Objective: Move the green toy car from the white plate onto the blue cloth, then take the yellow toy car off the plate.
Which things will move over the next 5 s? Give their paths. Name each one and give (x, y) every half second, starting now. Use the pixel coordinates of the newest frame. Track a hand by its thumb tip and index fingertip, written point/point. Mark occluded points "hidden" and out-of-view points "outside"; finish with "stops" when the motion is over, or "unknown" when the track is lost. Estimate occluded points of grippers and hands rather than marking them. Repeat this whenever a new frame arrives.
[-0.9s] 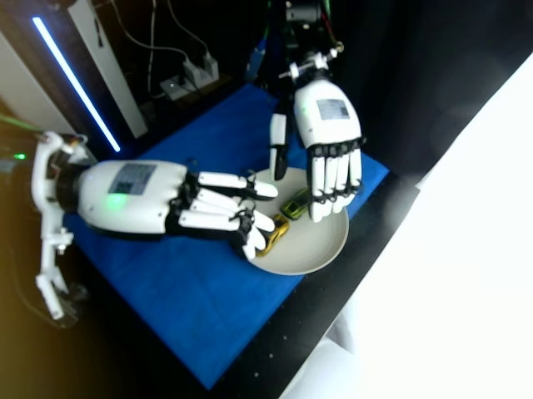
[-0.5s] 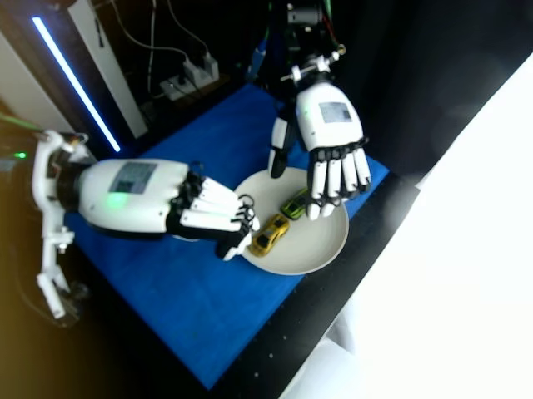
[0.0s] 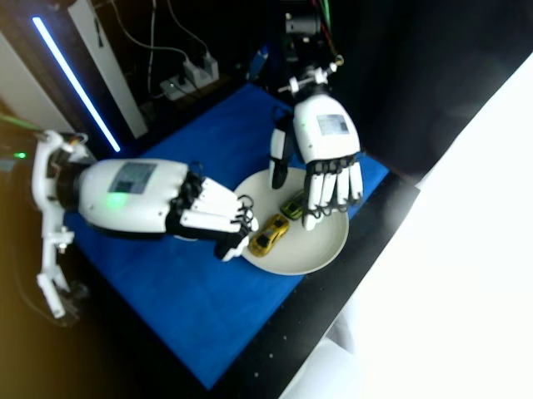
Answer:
green toy car: (297, 204) (297, 204) (297, 204) (298, 203) (297, 199) (292, 177) (277, 140) (256, 122) (244, 134) (236, 141) (236, 141)
left robot hand: (198, 236)/(255, 227) (199, 235)/(249, 225) (199, 234)/(247, 223) (200, 233)/(248, 222) (200, 232)/(247, 220) (201, 232)/(246, 219) (199, 233)/(246, 220) (197, 235)/(245, 221) (203, 239)/(248, 228) (220, 245)/(257, 239) (244, 234)/(277, 231)
right robot hand: (277, 186)/(308, 229) (277, 191)/(306, 232) (277, 194)/(305, 233) (283, 196)/(303, 231) (285, 196)/(304, 221) (281, 180)/(301, 195) (265, 146)/(279, 155) (240, 123)/(246, 132) (224, 123)/(245, 142) (209, 112)/(259, 147) (223, 109)/(267, 142)

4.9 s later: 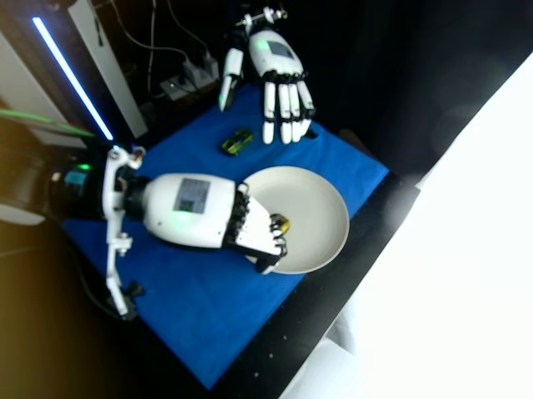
yellow toy car: (269, 235) (269, 235) (269, 235) (269, 235) (269, 236) (269, 239) (269, 242) (264, 242) (257, 239) hidden hidden
left robot hand: (240, 235)/(273, 232) (258, 230)/(293, 226) (260, 231)/(292, 229) (262, 231)/(291, 232) (262, 233)/(287, 234) (261, 235)/(286, 236) (259, 237)/(285, 237) (253, 236)/(280, 235) (228, 222)/(262, 218) (192, 205)/(229, 198) (167, 198)/(192, 193)
right robot hand: (222, 109)/(267, 142) (223, 110)/(266, 141) (226, 112)/(266, 141) (227, 113)/(265, 141) (228, 114)/(263, 142) (231, 115)/(264, 141) (235, 115)/(264, 141) (237, 116)/(266, 140) stops

